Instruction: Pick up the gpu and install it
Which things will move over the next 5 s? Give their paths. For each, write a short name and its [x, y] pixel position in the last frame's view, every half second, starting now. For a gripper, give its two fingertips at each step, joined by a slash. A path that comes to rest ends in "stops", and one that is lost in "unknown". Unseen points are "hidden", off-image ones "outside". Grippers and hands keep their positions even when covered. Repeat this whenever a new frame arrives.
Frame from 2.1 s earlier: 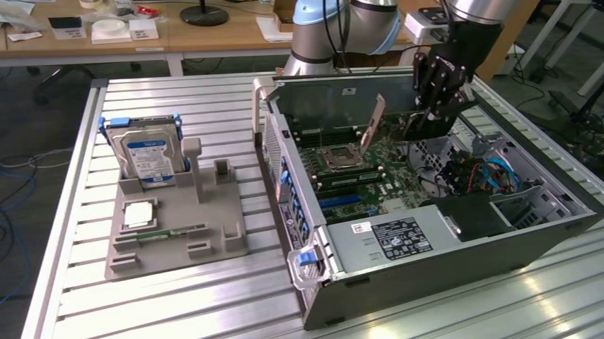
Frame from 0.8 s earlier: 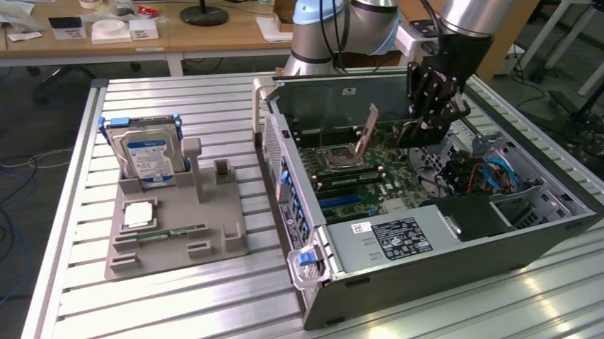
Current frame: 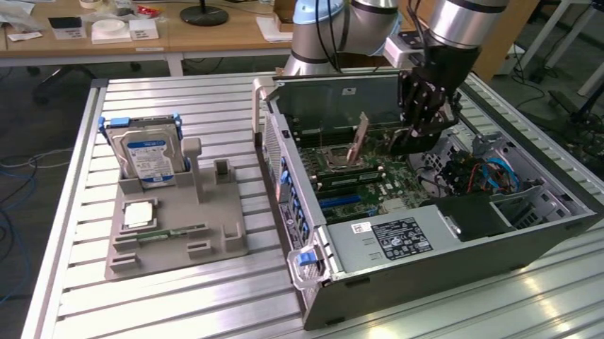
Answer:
graphics card with metal bracket: [393, 142] [389, 146] [385, 150] [381, 153] [379, 156] [376, 159] [375, 161] [373, 164] [372, 166] [370, 168] [368, 170]
gripper: [401, 136]/[406, 143] [396, 140]/[401, 147] [396, 141]/[400, 147] [392, 144]/[396, 151] [389, 148]/[393, 155] [387, 151]/[392, 158] [387, 154]/[392, 161] [386, 157]/[390, 164] [384, 159]/[388, 166] [382, 160]/[386, 167] [378, 161]/[382, 168]

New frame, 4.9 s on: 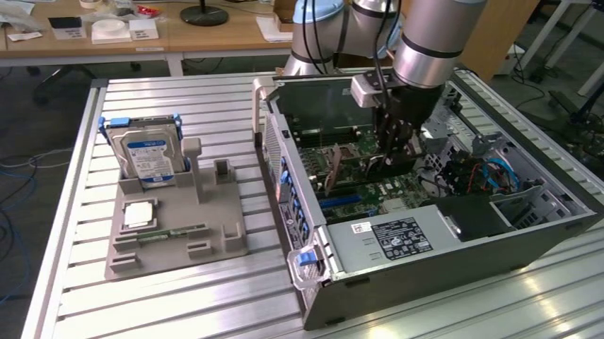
graphics card with metal bracket: [368, 169] [366, 170] [364, 171] [362, 172] [361, 174] [359, 175] [358, 176] [357, 176] [355, 178] stops
gripper: [379, 161]/[383, 168] [376, 162]/[380, 169] [375, 163]/[379, 170] [372, 165]/[376, 172] [369, 166]/[373, 173] [369, 167]/[372, 174] [369, 168]/[372, 175] [367, 169]/[371, 176] [364, 170]/[368, 177] stops

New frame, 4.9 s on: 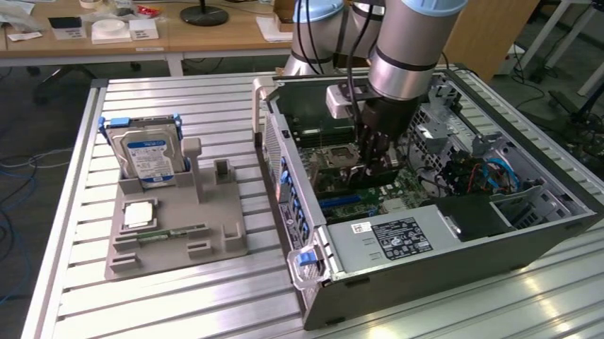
graphics card with metal bracket: [352, 180] [351, 180] [349, 181] [347, 183] [347, 184] [346, 185] [345, 185] [344, 186] stops
gripper: [361, 171]/[364, 178] [360, 172]/[364, 179] [358, 173]/[362, 180] [356, 175]/[359, 182] [355, 176]/[358, 183] [354, 177]/[357, 184] [352, 178]/[355, 186] [351, 179]/[354, 186] stops

